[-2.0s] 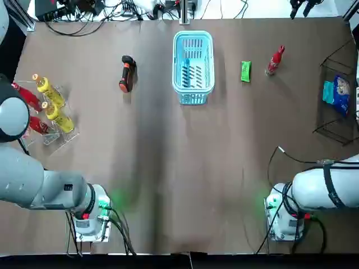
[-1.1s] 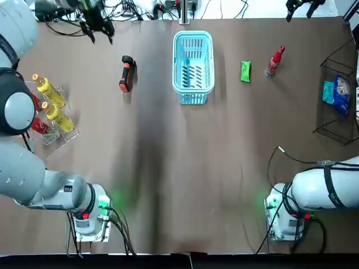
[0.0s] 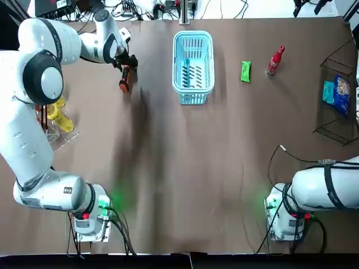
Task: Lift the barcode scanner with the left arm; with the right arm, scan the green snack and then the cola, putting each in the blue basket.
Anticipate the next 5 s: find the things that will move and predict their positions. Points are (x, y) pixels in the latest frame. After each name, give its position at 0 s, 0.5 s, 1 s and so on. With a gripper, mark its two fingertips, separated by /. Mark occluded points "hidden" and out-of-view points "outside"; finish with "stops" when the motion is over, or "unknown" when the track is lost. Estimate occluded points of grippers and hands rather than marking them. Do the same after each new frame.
black and orange barcode scanner: (127, 73) (127, 73) (127, 73) (126, 73) (125, 72) (121, 59) (126, 43) (140, 33) (154, 30) (158, 25) (163, 22)
left gripper: (122, 72)/(136, 70) (122, 73)/(136, 71) (121, 76)/(134, 76) (120, 75)/(132, 75) (120, 75)/(130, 75) (115, 62)/(127, 62) (117, 48)/(131, 47) (131, 42)/(144, 39) (144, 43)/(158, 38) (149, 40)/(162, 34) (155, 37)/(168, 31)
right gripper: (295, 17)/(316, 15) (295, 17)/(316, 15) (296, 17)/(316, 14) (296, 16)/(317, 13) (297, 15)/(318, 12) (291, 21)/(311, 17) (276, 35)/(295, 31) (264, 42)/(281, 39) (253, 50)/(267, 48) (246, 59)/(258, 58) (245, 66)/(256, 66)

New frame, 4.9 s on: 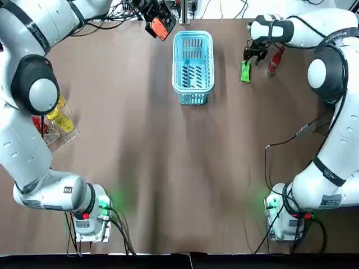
black and orange barcode scanner: (163, 22) (164, 21) (166, 21) (167, 19) (170, 12) (176, 12) (182, 14) (186, 16) (190, 19) (191, 19) (187, 17)
green snack packet: (246, 72) (246, 72) (246, 72) (243, 68) (229, 49) (216, 28) (209, 16) (209, 15) (211, 14) (211, 22) (201, 47)
left gripper: (155, 38)/(168, 31) (157, 36)/(169, 30) (158, 36)/(171, 30) (158, 30)/(171, 26) (158, 22)/(172, 19) (164, 22)/(179, 19) (171, 25)/(185, 21) (175, 26)/(189, 22) (178, 28)/(192, 25) (179, 28)/(193, 25) (175, 25)/(189, 22)
right gripper: (245, 66)/(256, 66) (246, 69)/(253, 70) (246, 70)/(251, 71) (244, 66)/(247, 67) (230, 46)/(233, 47) (218, 25)/(220, 26) (211, 13)/(214, 15) (211, 12)/(213, 14) (213, 11)/(215, 13) (213, 18)/(215, 20) (202, 43)/(204, 44)

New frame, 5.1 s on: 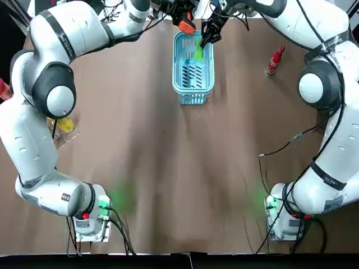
black and orange barcode scanner: (186, 17) (175, 15) (176, 16) (177, 17) (177, 17) (178, 18) (178, 18) (177, 17) (180, 20) (185, 28) (188, 38)
green snack packet: (199, 50) (199, 77) stops
red cola bottle: (275, 62) (275, 62) (275, 62) (275, 62) (275, 62) (275, 62) (274, 62) (263, 53) (236, 50) (217, 42) (211, 33)
left gripper: (174, 25)/(188, 22) (163, 24)/(177, 20) (164, 24)/(178, 21) (165, 25)/(179, 22) (165, 26)/(180, 22) (166, 26)/(181, 23) (166, 26)/(181, 23) (165, 25)/(180, 22) (166, 29)/(181, 26) (171, 36)/(186, 34) (174, 43)/(190, 43)
right gripper: (200, 46)/(203, 48) (204, 31)/(216, 39) (256, 19)/(268, 24) (273, 34)/(285, 36) (277, 45)/(288, 47) (275, 53)/(285, 54) (276, 53)/(283, 54) (267, 43)/(273, 44) (241, 39)/(248, 39) (224, 29)/(229, 30) (219, 22)/(224, 23)

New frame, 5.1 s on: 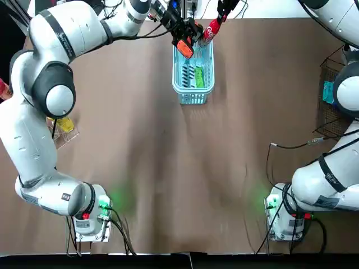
black and orange barcode scanner: (188, 39) (184, 36) (165, 32) (138, 44) (126, 62) (127, 71) (129, 77) stops
red cola bottle: (210, 32) (210, 36) (205, 53) (197, 72) (194, 77) (194, 80) (194, 81) stops
left gripper: (174, 44)/(190, 44) (170, 41)/(186, 40) (153, 37)/(168, 36) (127, 46)/(141, 48) (117, 63)/(129, 65) (118, 69)/(131, 71) (121, 71)/(136, 72) (107, 46)/(122, 48) (89, 30)/(107, 33) (83, 21)/(104, 23) (77, 20)/(98, 22)
right gripper: (218, 21)/(224, 22) (217, 25)/(223, 26) (210, 43)/(216, 43) (197, 63)/(204, 64) (193, 71)/(199, 71) (192, 74)/(200, 74) (190, 74)/(201, 74) (187, 74)/(203, 74) (203, 46)/(220, 48) (235, 23)/(253, 24) (253, 18)/(273, 16)

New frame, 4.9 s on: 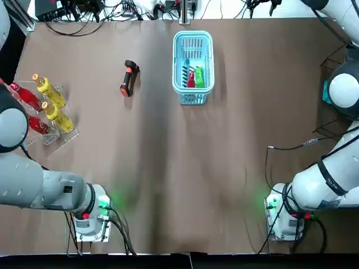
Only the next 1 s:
right gripper: (251, 18)/(270, 16) (268, 16)/(288, 13) (285, 14)/(306, 11)

